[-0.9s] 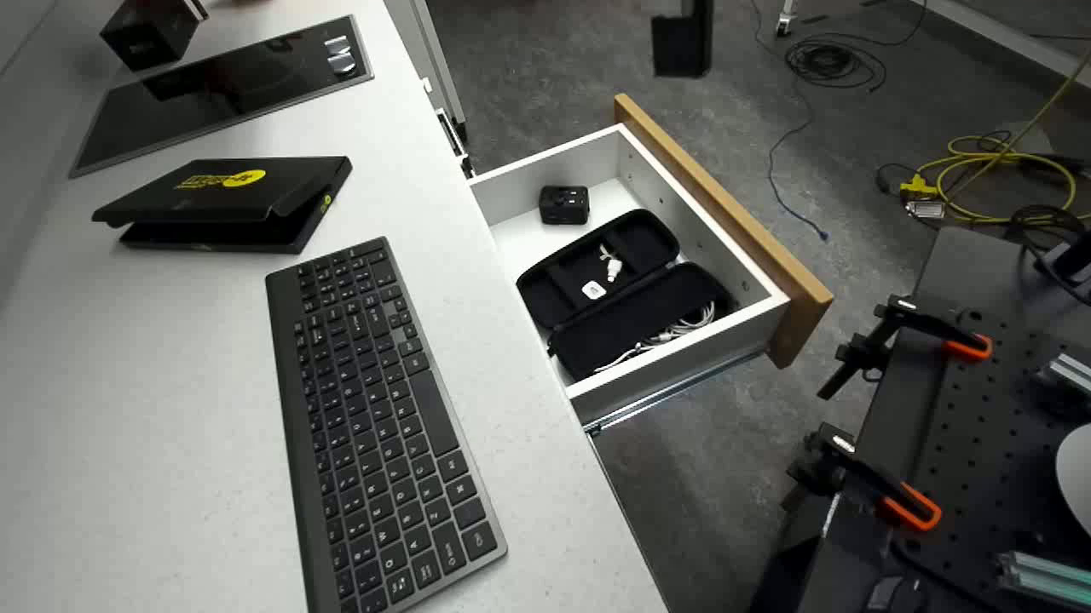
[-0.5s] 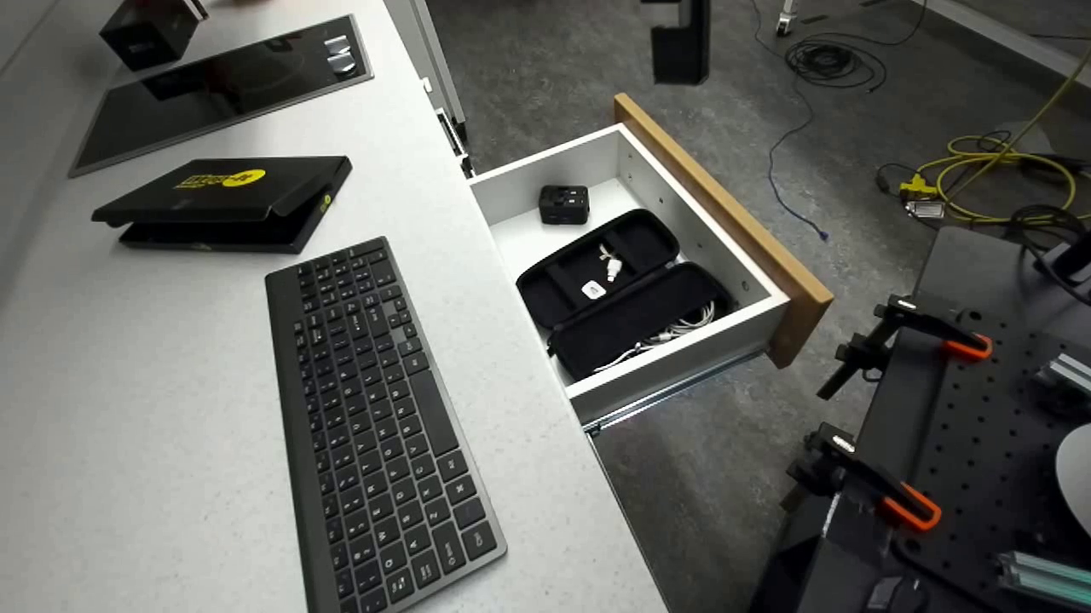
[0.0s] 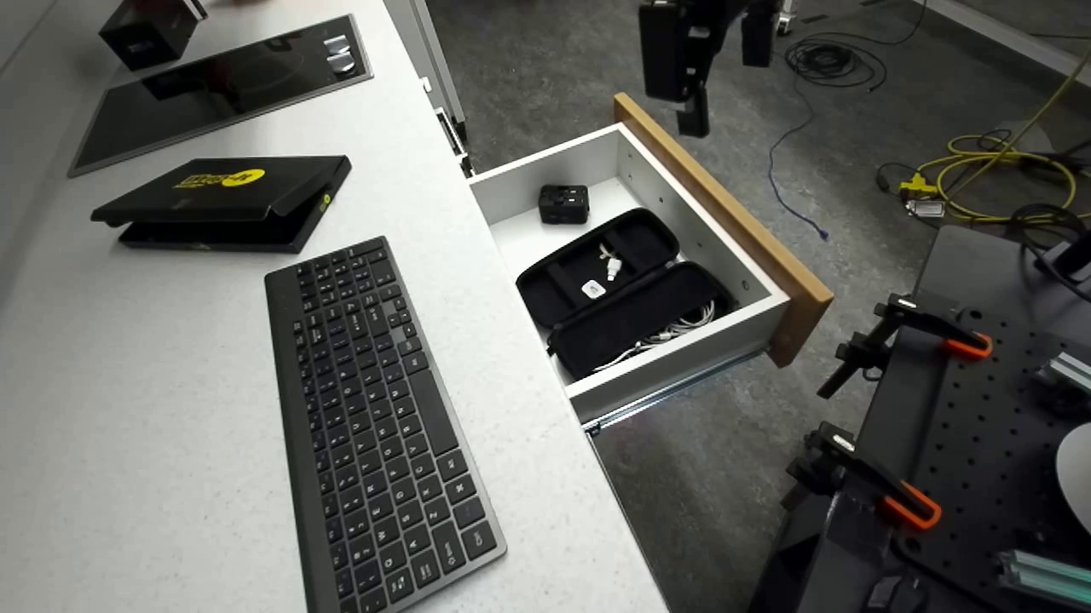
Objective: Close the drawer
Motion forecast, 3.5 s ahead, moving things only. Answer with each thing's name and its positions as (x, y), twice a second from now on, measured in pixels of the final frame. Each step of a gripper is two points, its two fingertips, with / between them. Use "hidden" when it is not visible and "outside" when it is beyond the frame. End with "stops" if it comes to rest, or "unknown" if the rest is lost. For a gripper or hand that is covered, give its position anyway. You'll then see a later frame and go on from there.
white drawer with wooden front: (620, 274) (620, 274) (620, 274) (620, 274) (596, 285) (549, 304) (482, 332) (425, 355)
robot gripper: (694, 134)/(757, 65) (731, 168)/(794, 113) (735, 168)/(800, 119) (737, 165)/(804, 123) (708, 181)/(775, 144) (651, 213)/(716, 180) (589, 251)/(650, 221) (548, 286)/(605, 253)

